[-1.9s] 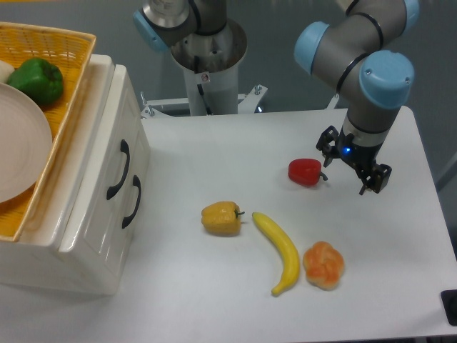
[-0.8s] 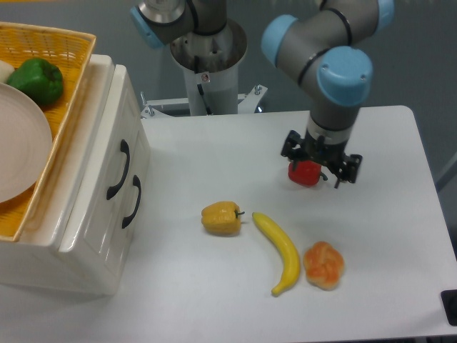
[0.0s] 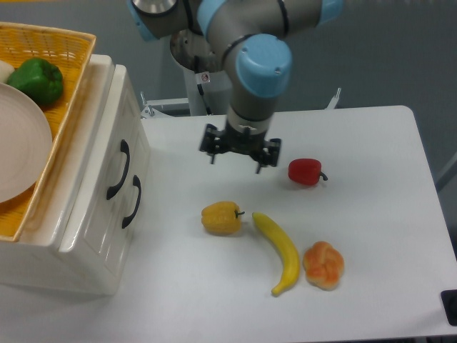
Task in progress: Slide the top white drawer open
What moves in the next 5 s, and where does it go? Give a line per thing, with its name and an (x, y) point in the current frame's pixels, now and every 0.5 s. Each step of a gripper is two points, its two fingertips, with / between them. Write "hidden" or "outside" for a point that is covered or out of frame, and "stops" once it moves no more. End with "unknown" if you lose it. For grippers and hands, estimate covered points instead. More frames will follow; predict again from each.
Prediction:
gripper: (253, 168)/(211, 159) (220, 167)/(178, 158) (198, 171)/(155, 161) (185, 173)/(142, 163) (171, 182)/(129, 172) (165, 181)/(123, 171) (163, 179)/(121, 170) (160, 178)/(118, 169) (160, 175)/(118, 167) stops

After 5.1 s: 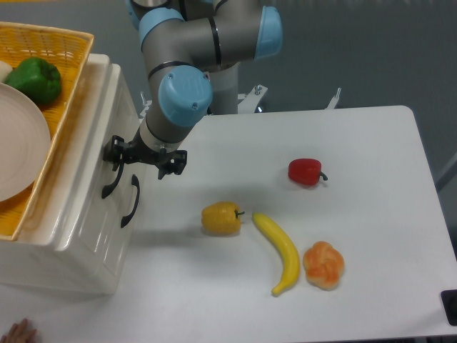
white drawer with black handle: (51, 166) (55, 167) (59, 167) (63, 167) (65, 168) (77, 169) (88, 171) (99, 172) (108, 174) (116, 175) (124, 175)
gripper: (158, 175)/(117, 167) (164, 176)/(122, 168) (170, 176)/(128, 168) (174, 176)/(132, 169) (176, 177)/(134, 170) (189, 178)/(147, 172) (200, 178)/(158, 173) (212, 179)/(170, 174) (221, 181)/(179, 176) (230, 181)/(188, 176) (239, 180)/(197, 176)

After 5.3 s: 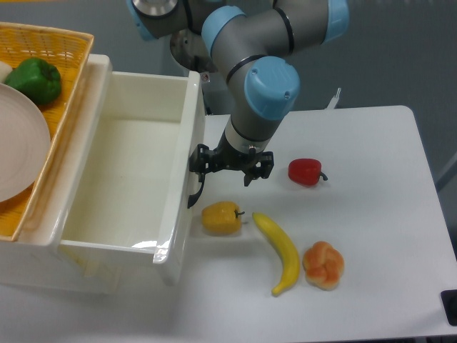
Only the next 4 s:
white drawer with black handle: (129, 176) (133, 177) (136, 178) stops
gripper: (245, 181)/(203, 178) (248, 185)/(207, 182) (250, 187)/(209, 184) (255, 188)/(214, 185) (250, 192)/(210, 189) (247, 196)/(208, 192) (245, 196)/(206, 190) (246, 197)/(207, 191) (287, 196)/(246, 188)

